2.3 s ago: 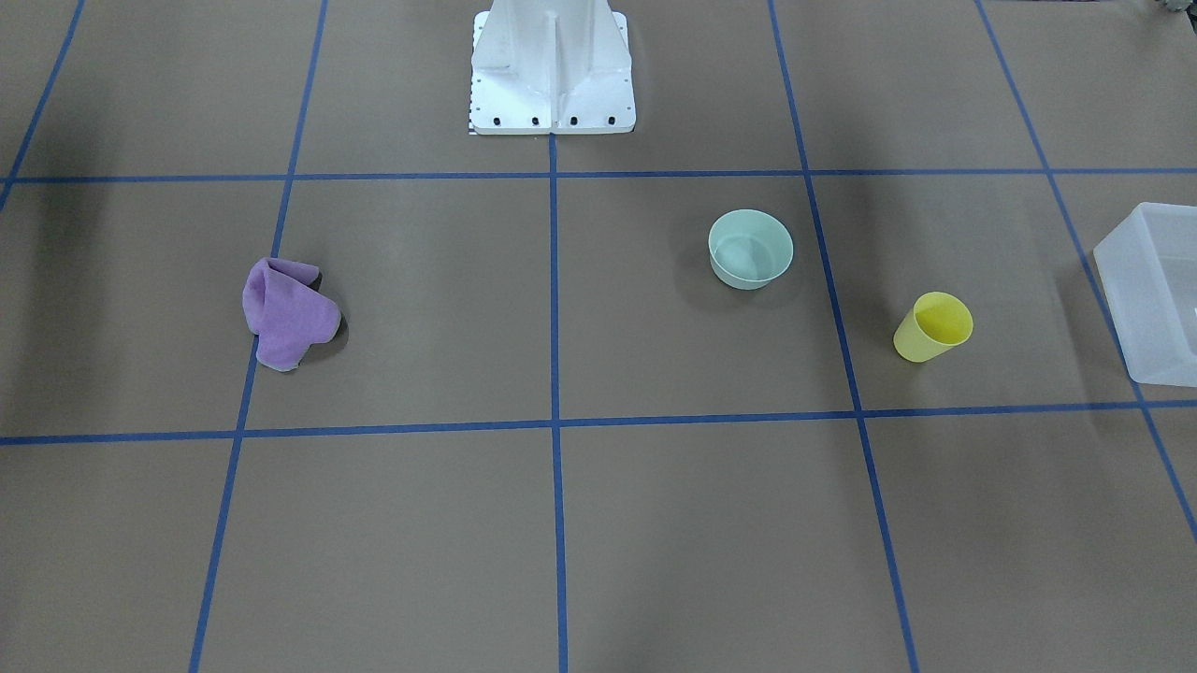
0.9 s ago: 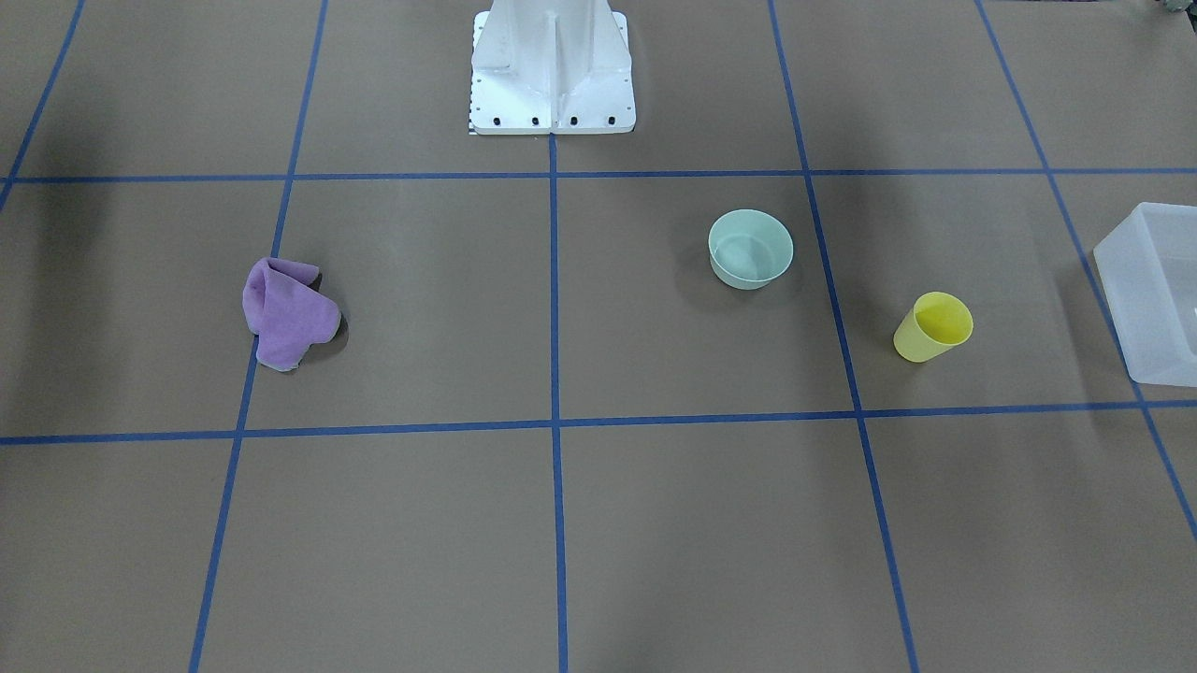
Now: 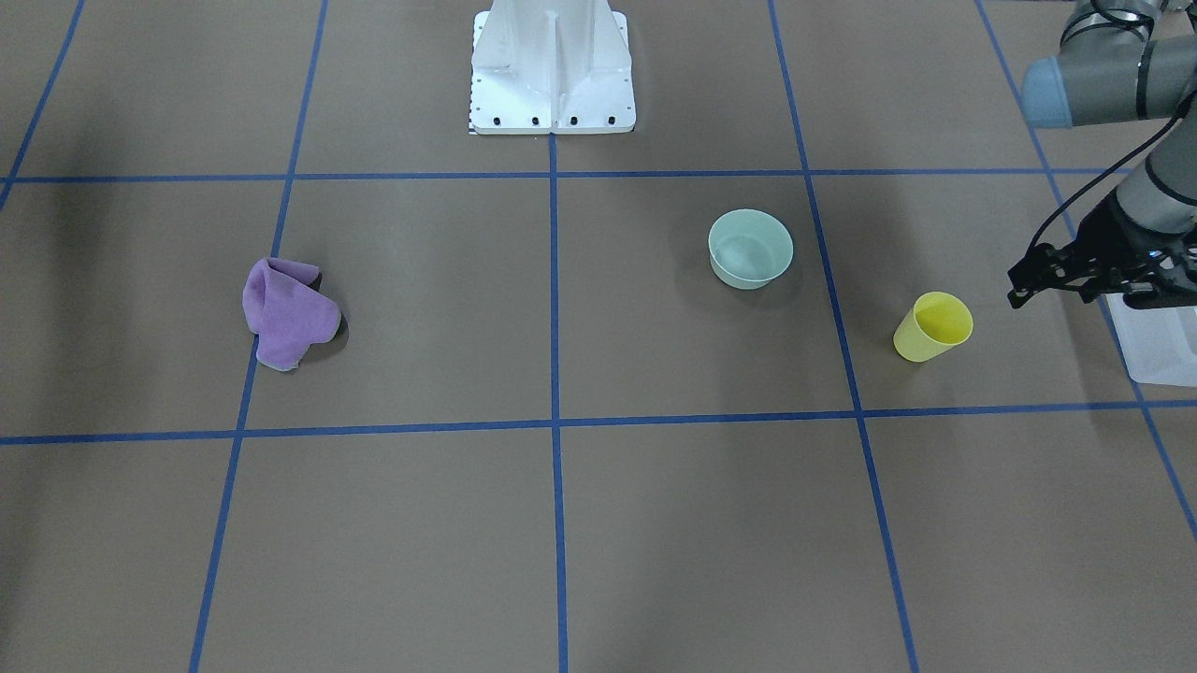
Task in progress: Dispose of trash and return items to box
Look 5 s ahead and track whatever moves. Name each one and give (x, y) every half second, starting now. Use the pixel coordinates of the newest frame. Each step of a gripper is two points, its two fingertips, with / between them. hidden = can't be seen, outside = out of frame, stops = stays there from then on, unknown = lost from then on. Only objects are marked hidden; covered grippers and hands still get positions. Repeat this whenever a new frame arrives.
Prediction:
yellow cup: (933, 327) (933, 327) (933, 327) (927, 324) (986, 310) (1094, 291) hidden hidden hidden (1195, 279) (1194, 283)
robot's left gripper: (1085, 298)/(1018, 303) (1018, 310)/(956, 312) (995, 321)/(943, 323) (966, 320)/(953, 321) (977, 306)/(976, 306) (1148, 284)/(1147, 284) outside outside outside outside outside
robot's right gripper: outside outside outside outside outside outside outside outside outside outside (14, 270)/outside

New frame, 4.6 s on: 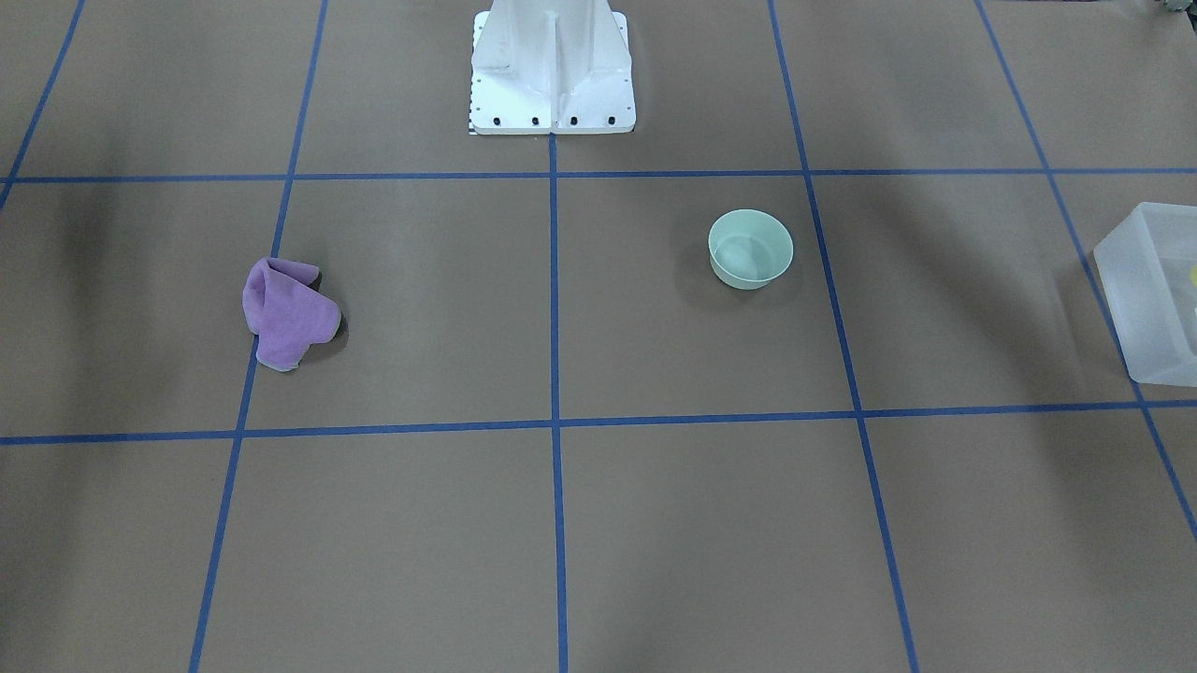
purple cloth: (288, 312) (288, 312) (288, 312) (286, 312) (285, 312) (218, 309) (63, 301) hidden hidden hidden hidden
robot's left gripper: outside outside outside outside/(1127, 194) (1093, 193)/(1026, 197) (951, 211)/(888, 218) (859, 230)/(801, 239) (831, 252)/(777, 262) (826, 258)/(773, 268) (811, 264)/(765, 271) (802, 262)/(765, 267)
robot's right gripper: outside (24, 271)/outside (157, 283)/(87, 289) (274, 264)/(208, 271) (291, 264)/(248, 270) (219, 272)/(217, 272) (30, 254)/(28, 254) outside outside outside outside

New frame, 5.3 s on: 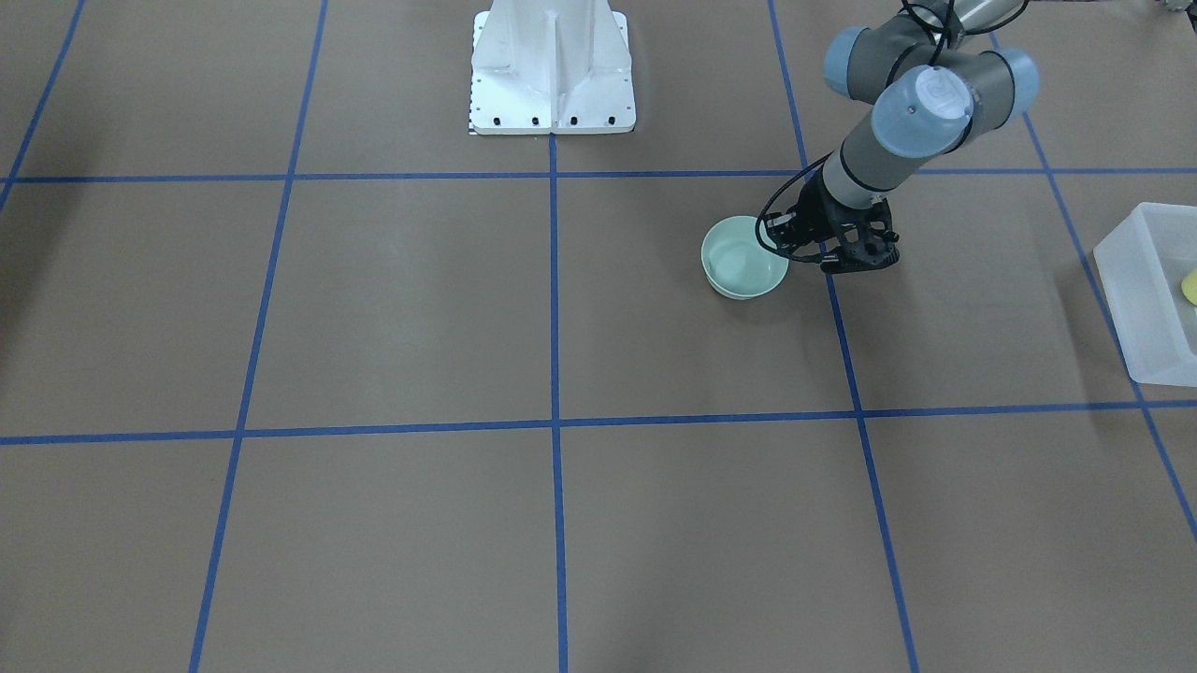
mint green bowl: (744, 258) (894, 258) (1043, 258) (1172, 261) (1182, 285) (1191, 308) (1195, 318) stops
robot's left gripper: (786, 252)/(779, 253) (866, 238)/(866, 238) (1079, 249)/(1078, 249) outside outside outside outside outside outside outside outside
robot's right gripper: outside outside outside outside outside outside outside (58, 260)/outside (83, 260)/outside stops

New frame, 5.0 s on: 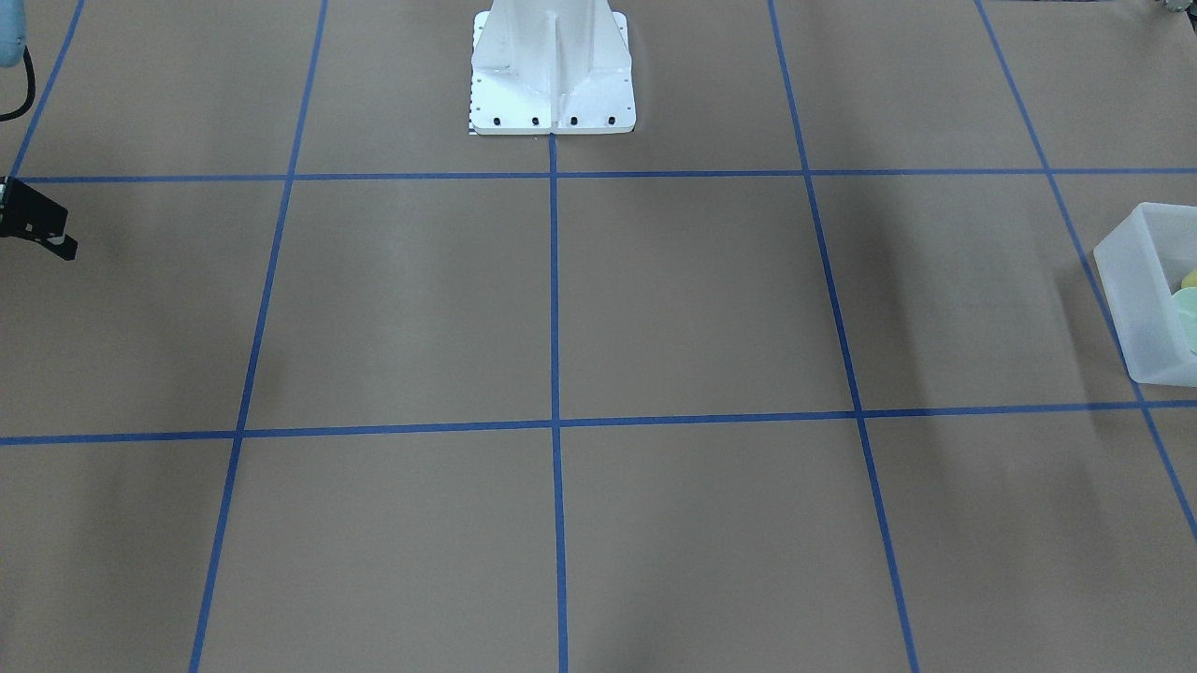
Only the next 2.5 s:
robot's left gripper: outside (1131, 271)/(1062, 266) (1111, 221)/(1034, 212) (1130, 211)/(1051, 198) outside/(1134, 210) outside/(1150, 212)
robot's right gripper: (77, 258)/outside (49, 253)/outside (16, 253)/outside (5, 250)/outside outside outside

